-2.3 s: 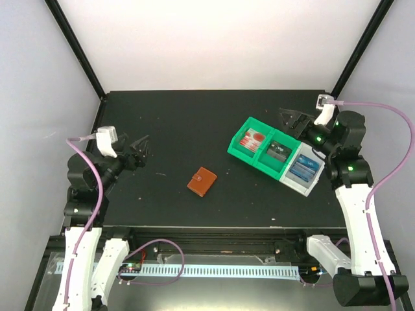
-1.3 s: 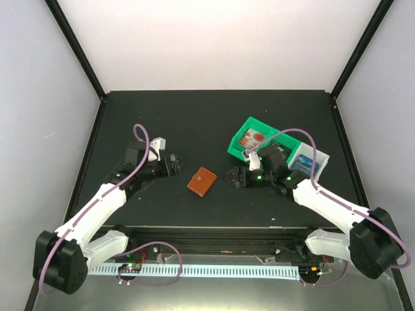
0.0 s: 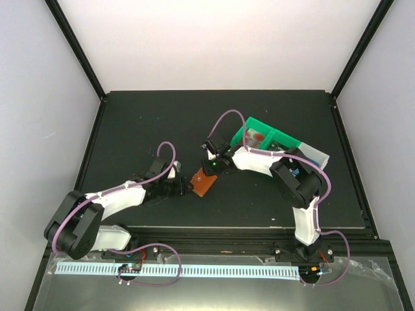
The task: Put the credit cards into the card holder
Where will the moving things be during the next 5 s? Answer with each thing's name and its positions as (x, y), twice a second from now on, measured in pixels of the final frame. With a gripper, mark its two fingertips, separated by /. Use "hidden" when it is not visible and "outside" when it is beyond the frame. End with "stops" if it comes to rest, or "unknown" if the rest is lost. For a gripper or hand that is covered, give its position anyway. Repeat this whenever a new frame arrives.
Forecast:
brown leather card holder: (202, 182) (203, 194) (200, 201) (202, 200) (208, 196) (212, 192) (213, 190) (213, 190) (213, 187) stops
left gripper: (193, 185)/(192, 189) (192, 185)/(191, 189) (190, 187)/(189, 192) (193, 196)/(192, 201) (200, 187)/(198, 192) (206, 178)/(204, 183) (200, 188)/(198, 192) (201, 185)/(200, 189) (203, 187)/(202, 190) (203, 186)/(202, 190) (200, 186)/(198, 190)
right gripper: (204, 170)/(207, 176) (209, 182)/(212, 187) (205, 181)/(208, 186) (207, 186)/(211, 190) (217, 190)/(221, 195) (218, 189)/(223, 194) (211, 187)/(217, 193) (210, 190)/(215, 195) (209, 187)/(214, 193) (213, 185)/(217, 191) (217, 182)/(220, 187)

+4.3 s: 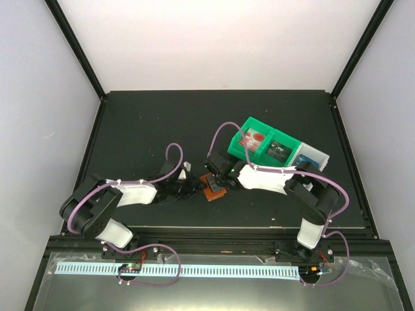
left gripper: (206, 185)/(205, 189) (198, 188)/(197, 191) (202, 184)/(200, 187) (205, 180)/(204, 183) (208, 176)/(207, 180) (211, 175)/(211, 178) (211, 178)/(210, 182) (209, 180)/(208, 183) (206, 181)/(205, 184) (204, 182)/(203, 185) (202, 182)/(200, 185)
right gripper: (210, 187)/(214, 192) (217, 183)/(220, 188) (217, 182)/(220, 187) (217, 181)/(220, 186) (217, 180)/(220, 184) (217, 178)/(220, 183) (218, 178)/(220, 184) (217, 178)/(220, 184) (218, 178)/(221, 183) (213, 180)/(218, 186) (204, 184)/(212, 190)

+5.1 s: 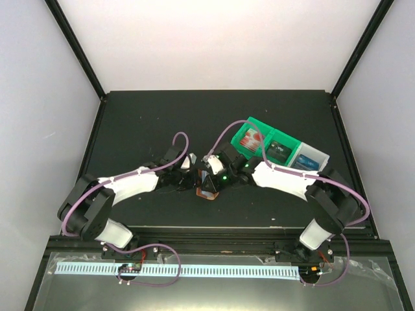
brown leather card holder: (208, 185) (210, 186) (211, 187) (210, 188) (210, 188) (210, 188) (207, 188) (202, 189) stops
left gripper: (202, 182)/(200, 185) (202, 183)/(201, 186) (201, 183)/(200, 187) (200, 183)/(199, 187) (199, 183)/(198, 187) (199, 183)/(198, 186) (198, 184)/(196, 187) (190, 187)/(189, 190) (185, 181)/(185, 184) (189, 186)/(188, 189) (191, 186)/(190, 190)
right gripper: (202, 187)/(210, 192) (202, 188)/(210, 193) (216, 185)/(219, 191) (211, 184)/(215, 189) (209, 182)/(212, 187) (216, 179)/(218, 185) (205, 186)/(209, 192) (193, 192)/(198, 197) (192, 194)/(196, 200) (194, 192)/(199, 198) (211, 172)/(216, 179)

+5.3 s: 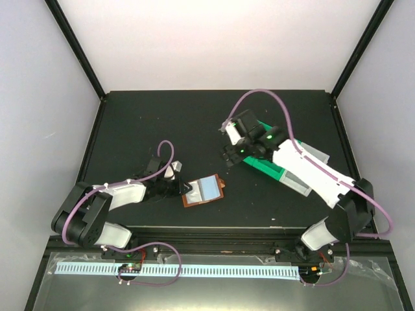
red credit card: hidden (252, 139) (252, 139) (252, 139) (253, 139) (253, 138) (255, 136) (255, 135) (256, 135) (257, 129) (265, 122)
red credit card: hidden (254, 138) (254, 138) (254, 138) (254, 138) (254, 137) (256, 136) (256, 135) (256, 134) (257, 129) (265, 122)
left gripper: (193, 187)/(191, 190) (192, 186)/(191, 189) (192, 186)/(191, 189) (192, 186)/(191, 189) (192, 186)/(190, 189) (191, 186)/(190, 189) (191, 186)/(190, 189) (191, 186)/(190, 189) (192, 184)/(190, 187) (196, 172)/(194, 177) (218, 147)/(216, 153)
right gripper: (222, 158)/(228, 167) (241, 142)/(246, 147) (248, 135)/(253, 140) (248, 137)/(253, 141) (249, 137)/(253, 141) (250, 134)/(255, 139) (252, 133)/(257, 137) (253, 133)/(258, 137) (253, 133)/(257, 137) (253, 128)/(257, 132) (263, 120)/(266, 124)

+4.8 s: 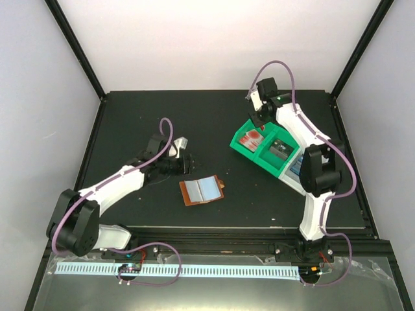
red credit card: (259, 124) (272, 120) (265, 124) (258, 129) (255, 128) (254, 123) (254, 122) (253, 122) (252, 122) (248, 119) (244, 118)
red credit card: (259, 124) (272, 120) (265, 124) (259, 129) (255, 128) (254, 123) (254, 122) (253, 122) (252, 122) (249, 119) (245, 115)
left gripper: (199, 163)/(198, 168) (238, 131)/(236, 136) (249, 130)/(247, 135) (253, 130)/(252, 134) (255, 128)/(254, 131) (254, 123)/(253, 126) (254, 122)/(253, 125) (253, 122)/(252, 124) (252, 122)/(251, 124) (249, 119)/(248, 121) (246, 117)/(245, 120)
right gripper: (254, 124)/(258, 128) (273, 117)/(274, 121) (267, 120)/(268, 124) (261, 123)/(263, 127) (259, 122)/(261, 125) (261, 120)/(261, 123) (261, 123)/(261, 126) (261, 124)/(261, 126) (260, 124)/(261, 126) (257, 121)/(257, 123) (254, 116)/(254, 119)

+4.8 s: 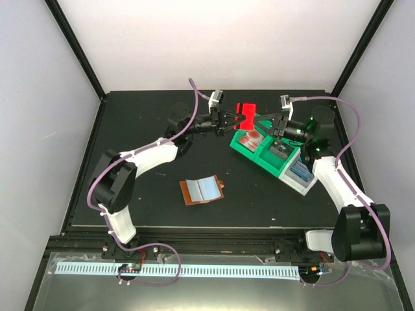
red credit card: (245, 117) (243, 119) (240, 123) (228, 146) (204, 173) (195, 187) stops
red credit card: (246, 116) (244, 113) (245, 107) (252, 91) (236, 144) (229, 176) (229, 184) (230, 181) (225, 179) (220, 183) (218, 185)
left gripper: (246, 117)/(246, 119) (245, 118)/(244, 121) (241, 124)/(241, 126) (230, 146)/(230, 148) (207, 174)/(206, 176) (197, 188)/(197, 190) stops
right gripper: (254, 118)/(254, 121) (254, 113)/(254, 116) (253, 107)/(253, 110) (257, 93)/(257, 96) (238, 143)/(239, 146) (231, 174)/(233, 178) (230, 182)/(232, 185) (232, 180)/(234, 183) (227, 178)/(228, 181) (222, 182)/(223, 186) (219, 184)/(220, 188)

